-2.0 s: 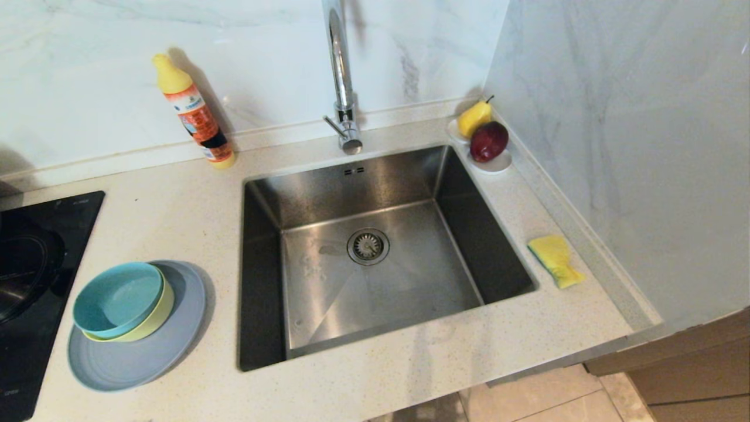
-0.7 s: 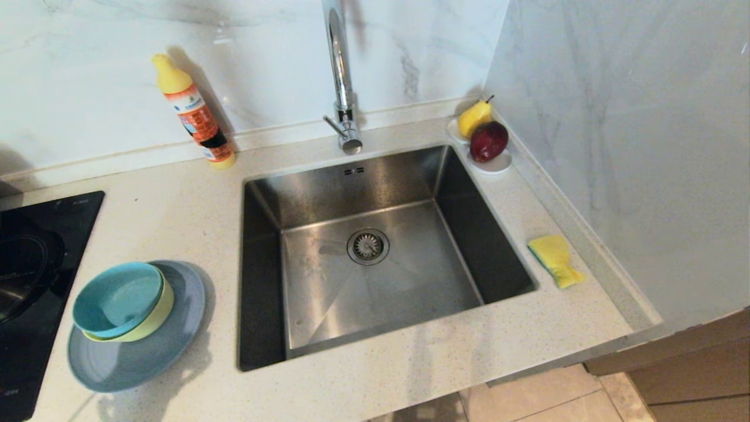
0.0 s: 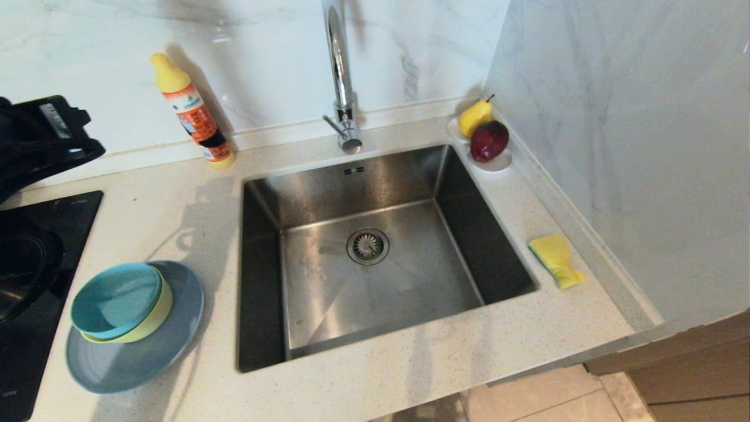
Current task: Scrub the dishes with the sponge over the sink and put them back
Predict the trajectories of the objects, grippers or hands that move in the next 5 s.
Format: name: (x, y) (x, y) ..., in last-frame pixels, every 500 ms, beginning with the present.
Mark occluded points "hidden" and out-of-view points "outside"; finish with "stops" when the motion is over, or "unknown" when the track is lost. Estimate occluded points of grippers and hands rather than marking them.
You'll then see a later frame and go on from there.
robot's left gripper: (64, 122) (137, 123) (158, 127) (159, 128) (167, 139) (182, 140) (192, 141) (197, 135) (203, 140) stops

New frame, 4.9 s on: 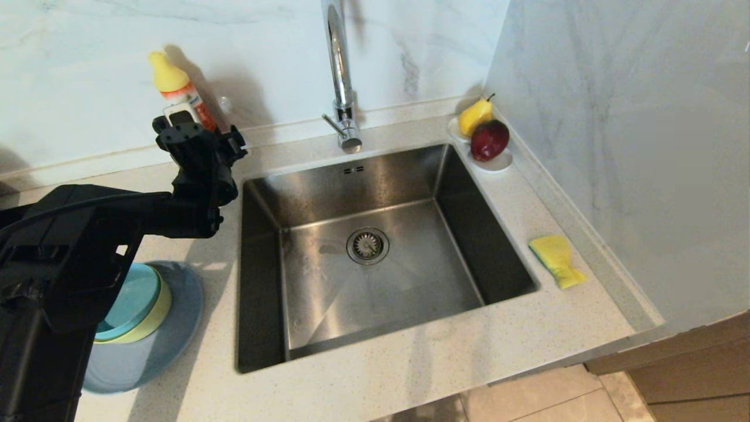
yellow and orange dish soap bottle: (195, 113) (194, 113) (194, 113) (189, 113) (170, 98) (149, 66) (126, 46) (99, 41) (72, 36) (102, 40) (182, 26)
robot's left gripper: (207, 141) (207, 140) (207, 140) (201, 140) (185, 135) (164, 102) (141, 84) (103, 75) (42, 56) (71, 65) (157, 49)

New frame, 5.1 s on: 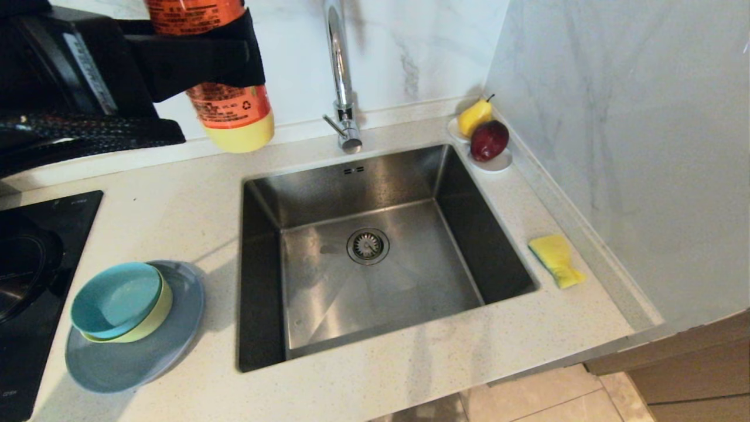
yellow and orange dish soap bottle: (205, 21) (274, 7) (357, 11) (437, 32) (492, 77) (526, 119) (548, 149) (544, 180) (538, 211) (531, 237) (522, 246)
robot's left gripper: (182, 44) outside (341, 15) (421, 50) (459, 106) (477, 152) (491, 178) (489, 205) (489, 225) (480, 249) (474, 258)

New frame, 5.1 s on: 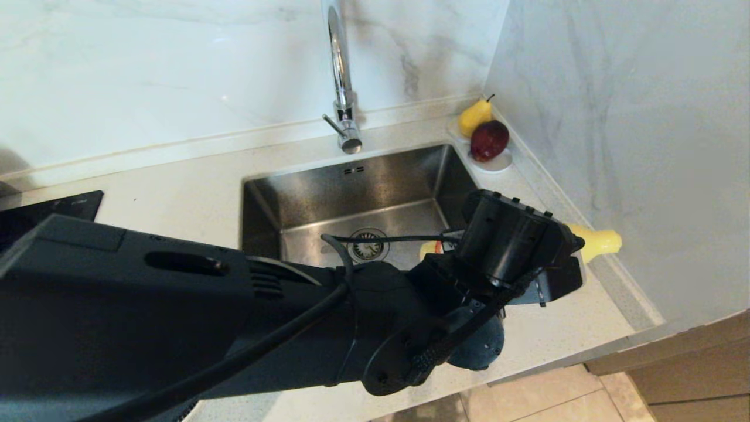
yellow and orange dish soap bottle: (519, 249) (517, 247) (526, 249) (519, 249) (514, 252) (512, 254) (507, 257) (505, 257) (505, 257) (500, 258) (501, 252)
robot's left gripper: (477, 258) (479, 251) (490, 248) (478, 246) (481, 255) (480, 255) (473, 256) stops

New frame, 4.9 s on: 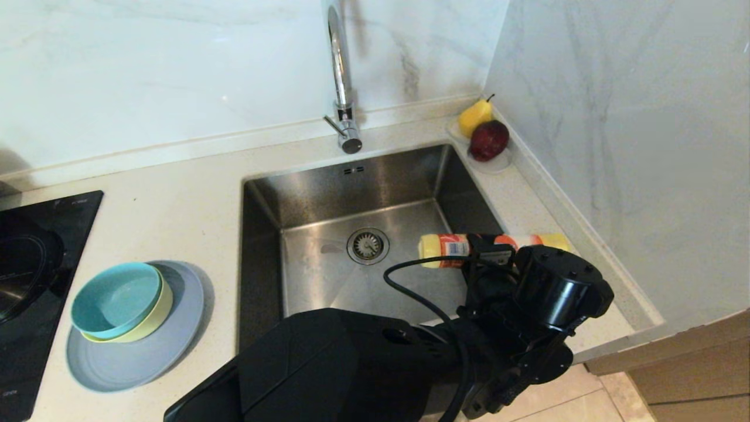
yellow and orange dish soap bottle: (500, 252) (502, 255) (504, 257) (505, 258) (506, 251) (510, 231) (516, 190) (498, 128) (426, 62) (369, 9) hidden
robot's left gripper: (474, 257) (474, 258) (476, 260) (481, 264) (485, 261) (485, 247) (491, 217) (480, 158) (462, 50) outside outside

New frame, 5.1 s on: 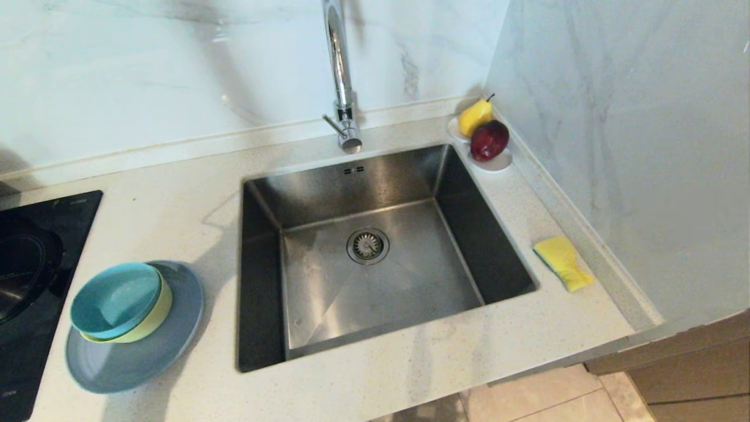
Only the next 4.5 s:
yellow and orange dish soap bottle: hidden hidden hidden (38, 73) (79, 109) (113, 137) (127, 141) (133, 139) (140, 139) (144, 140)
robot's left gripper: outside outside outside (50, 112) (101, 151) (131, 168) (140, 168) (149, 161) (154, 160) (160, 164)

